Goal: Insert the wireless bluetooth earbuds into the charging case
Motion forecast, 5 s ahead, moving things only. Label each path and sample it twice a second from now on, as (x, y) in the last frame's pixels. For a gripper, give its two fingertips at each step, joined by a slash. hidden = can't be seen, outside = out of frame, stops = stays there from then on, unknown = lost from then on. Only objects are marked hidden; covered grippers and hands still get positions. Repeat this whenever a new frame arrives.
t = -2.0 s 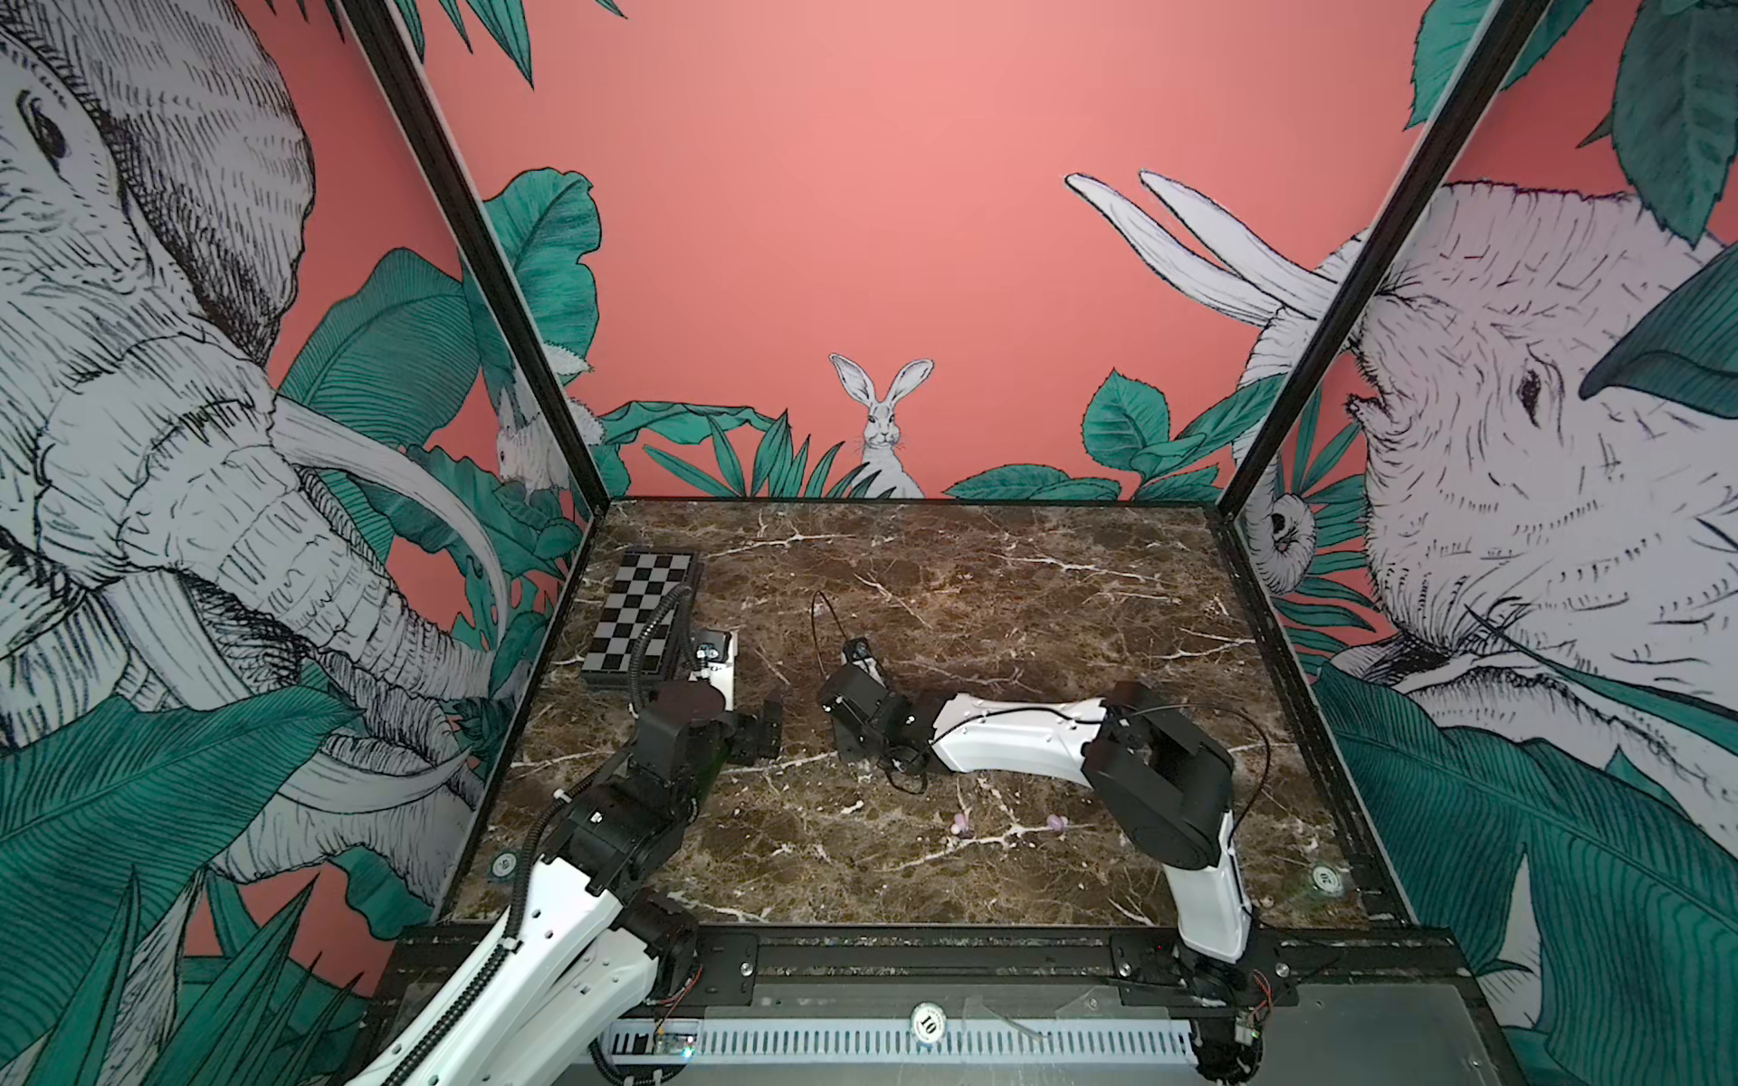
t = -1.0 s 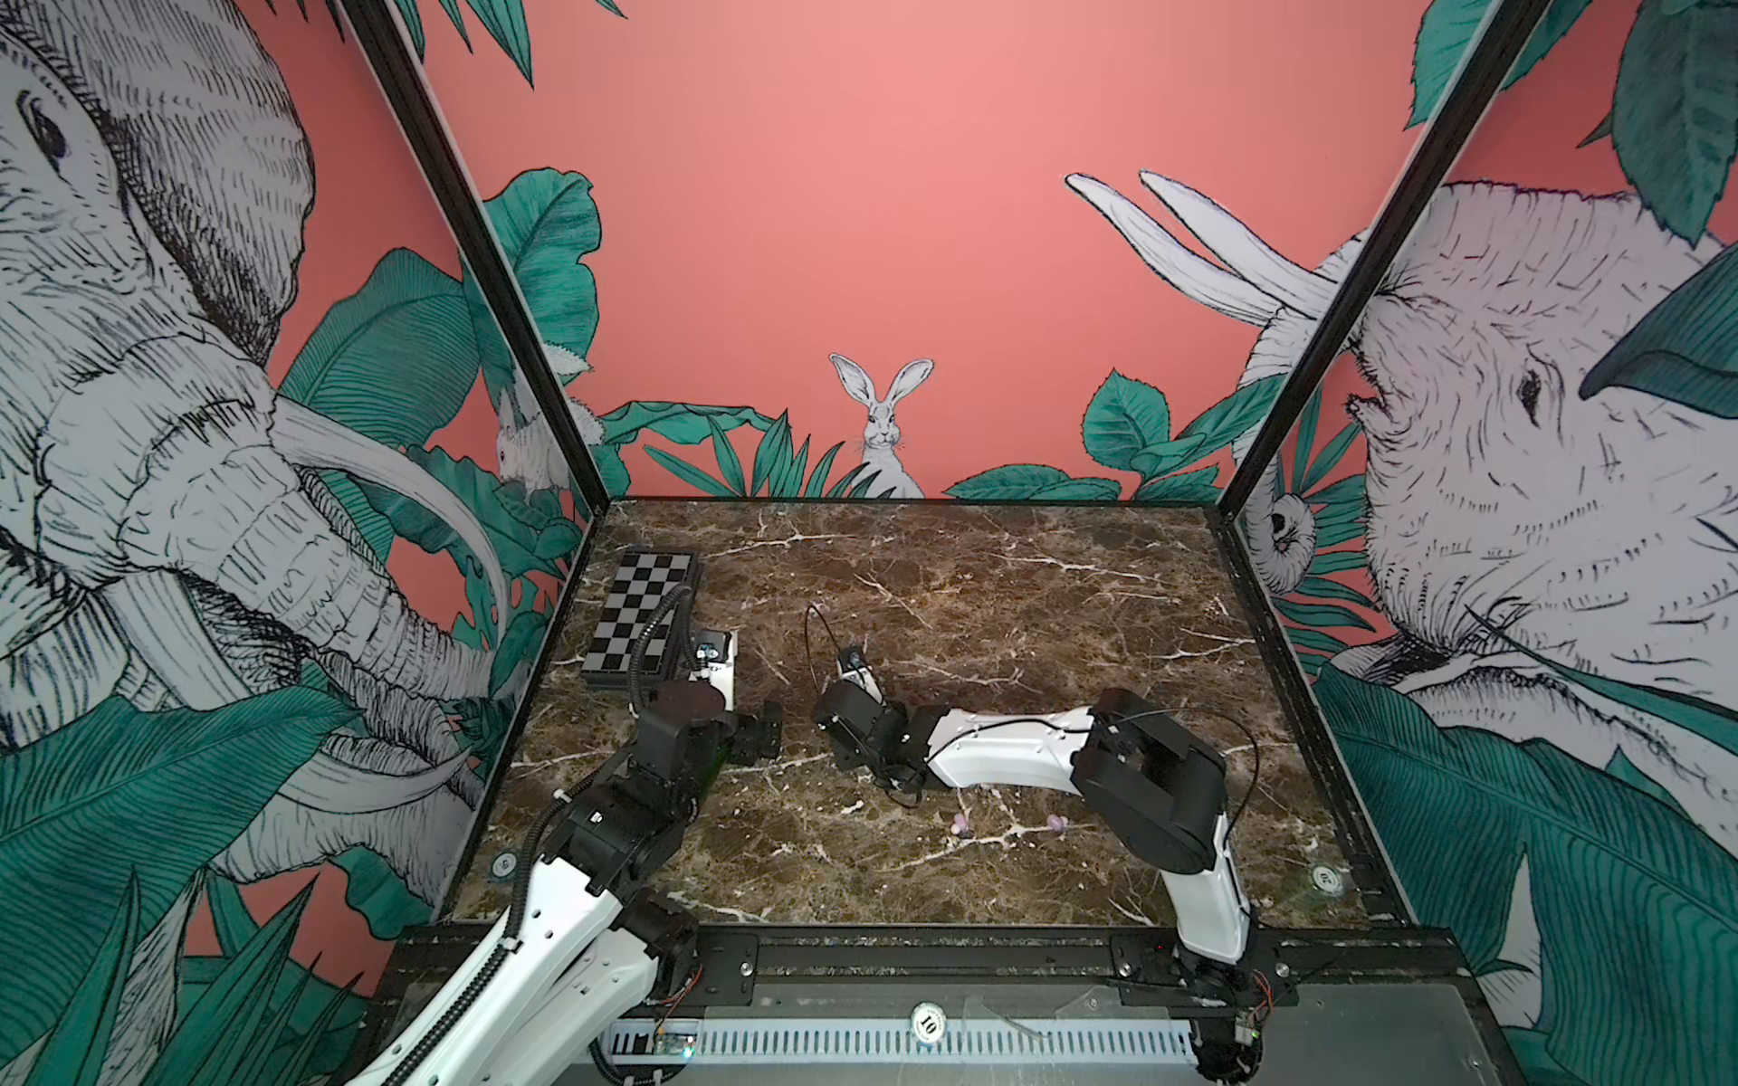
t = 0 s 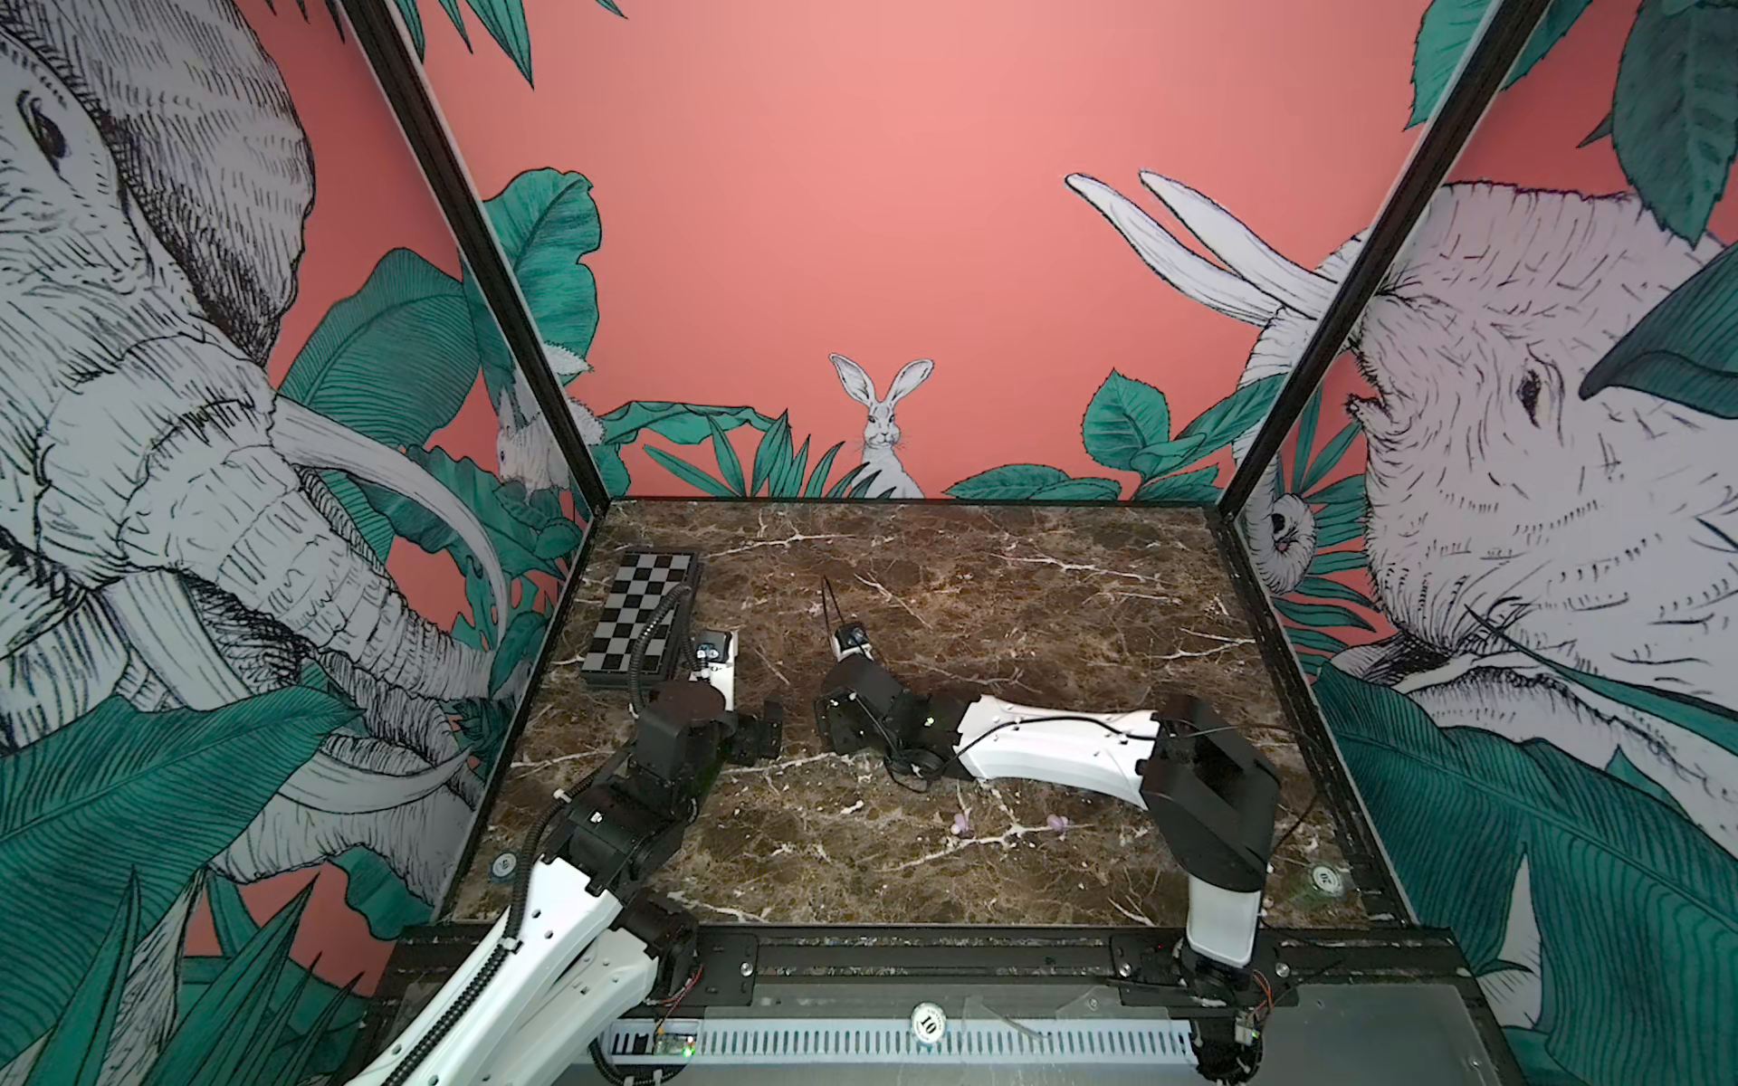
robot's left gripper: (698, 680)/(776, 690) (698, 680)/(775, 690) (698, 680)/(775, 690) (698, 680)/(776, 690) (699, 680)/(776, 690) (699, 680)/(776, 690) (699, 680)/(776, 690) (699, 680)/(776, 690) (708, 676)/(784, 691) (786, 686)/(850, 717) (856, 737)/(905, 791)
robot's right gripper: (819, 707)/(867, 692) (820, 680)/(872, 670) (812, 696)/(862, 686) (841, 706)/(894, 697) (828, 744)/(888, 736) (811, 746)/(870, 741) (791, 745)/(849, 743) (781, 738)/(838, 736) (802, 728)/(864, 726) (938, 667)/(1006, 684) (975, 693)/(1036, 703)

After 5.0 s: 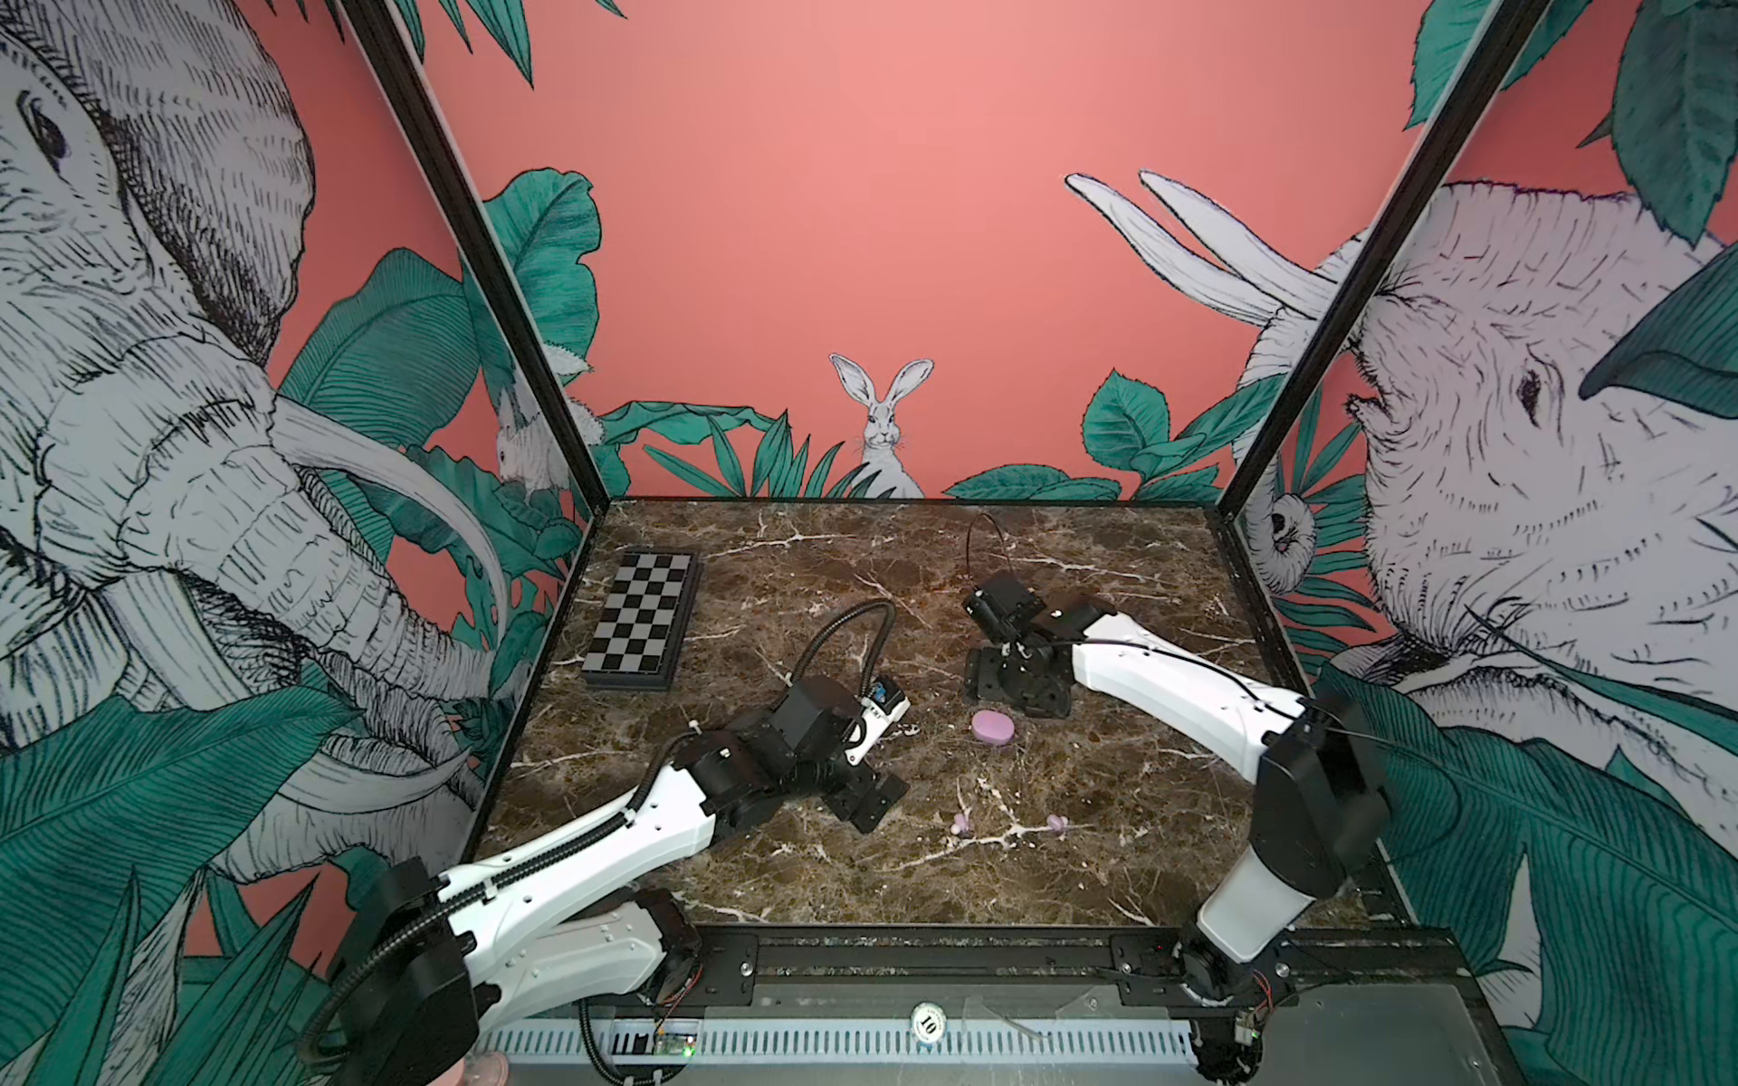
pink earbud charging case: (991, 728) (991, 728) (991, 728) (991, 728) (990, 728) (987, 719) (984, 698) (980, 676) (962, 693) (944, 709) (928, 722)
robot's left gripper: (856, 737)/(905, 791) (864, 720)/(913, 779) (860, 717)/(908, 776) (859, 717)/(907, 776) (859, 718)/(906, 778) (859, 717)/(906, 778) (858, 717)/(905, 778) (865, 711)/(904, 786) (889, 688)/(925, 761) (906, 699)/(933, 761) (909, 699)/(935, 754)
robot's right gripper: (975, 693)/(1036, 703) (972, 712)/(1024, 720) (969, 721)/(1020, 730) (970, 725)/(1017, 734) (969, 724)/(1011, 733) (969, 727)/(1011, 736) (969, 723)/(1007, 731) (953, 676)/(989, 684) (933, 708)/(966, 709) (917, 726)/(948, 722) (907, 735)/(938, 729)

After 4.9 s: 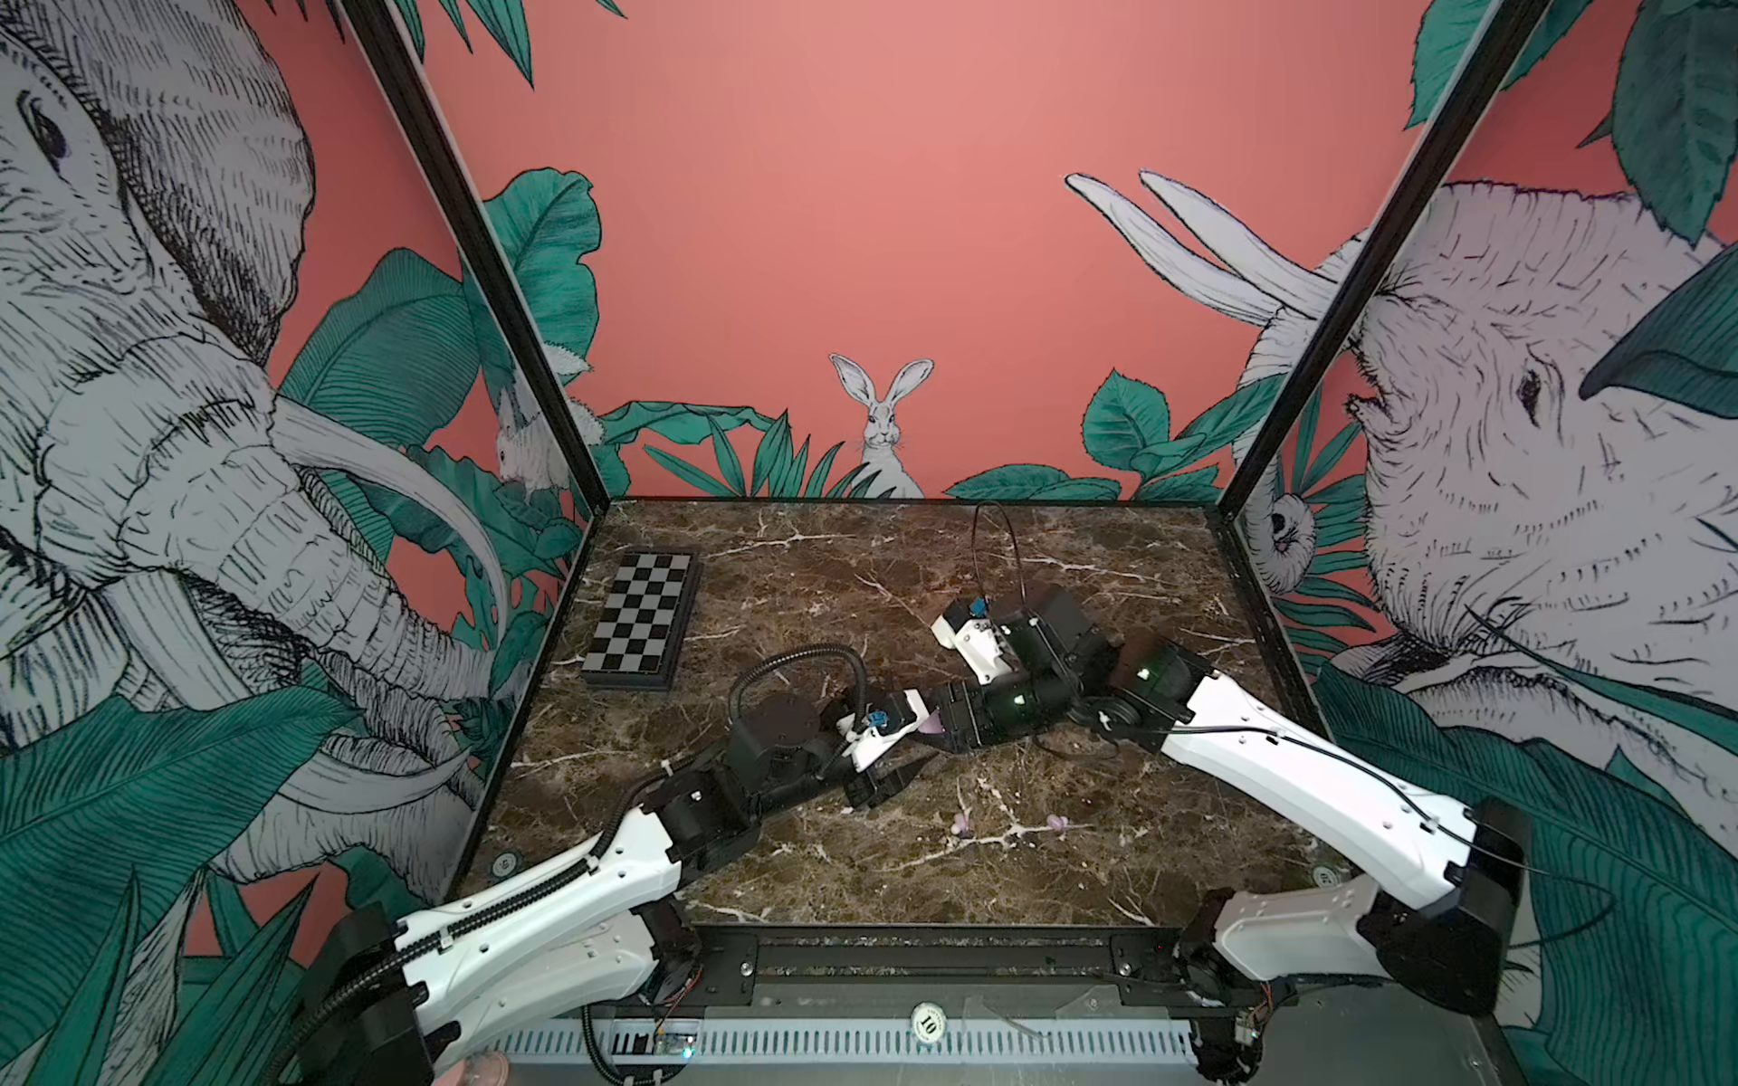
pink earbud charging case: (929, 722) (924, 723) (919, 725) (917, 726) (916, 727) (915, 728) hidden hidden hidden (904, 744) (909, 753)
robot's left gripper: (908, 697)/(935, 754) (911, 702)/(934, 749) (915, 709)/(933, 748) (913, 713)/(927, 741) (902, 694)/(927, 745) (910, 712)/(927, 756) (910, 717)/(923, 756) (910, 720)/(923, 757) (910, 718)/(924, 753) (907, 731)/(921, 767) (914, 745)/(922, 776)
robot's right gripper: (909, 734)/(941, 728) (901, 738)/(932, 731) (896, 736)/(926, 729) (892, 731)/(921, 724) (888, 736)/(917, 729) (888, 741)/(916, 734) (886, 746)/(915, 739) (886, 749)/(915, 741) (877, 746)/(925, 733) (943, 732)/(980, 696) (938, 787)/(960, 725)

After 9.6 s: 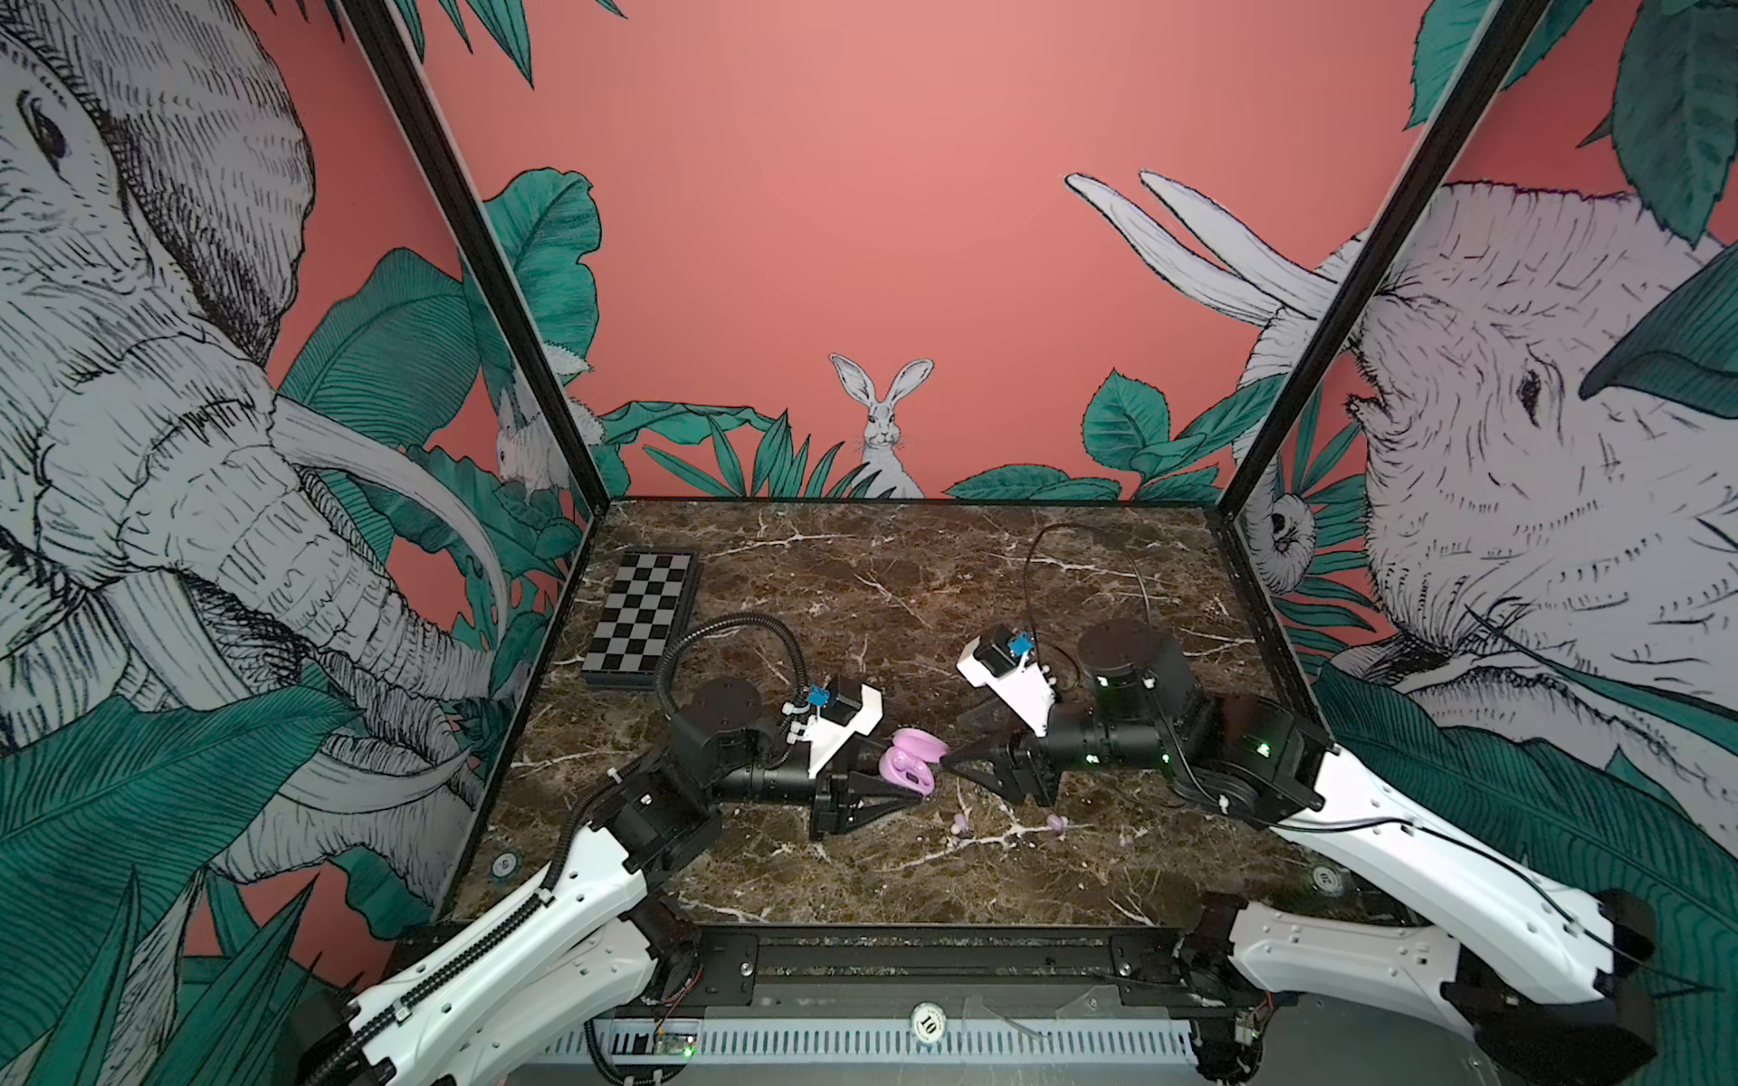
pink earbud charging case: (912, 760) (912, 761) (912, 762) (922, 752) (945, 723) (957, 702) (945, 694) (938, 690) (935, 697) stops
robot's left gripper: (916, 766)/(919, 799) (915, 766)/(919, 800) (916, 769)/(919, 803) (915, 751)/(921, 805) (834, 674)/(885, 742) (722, 645)/(802, 669) stops
robot's right gripper: (942, 763)/(957, 727) (934, 756)/(940, 740) (933, 750)/(934, 745) (940, 740)/(941, 736) (970, 697)/(972, 694) (962, 680)/(963, 677) (950, 674)/(950, 671) (943, 668)/(943, 665) (945, 678)/(946, 675) (941, 686)/(941, 683) (937, 691)/(937, 688)

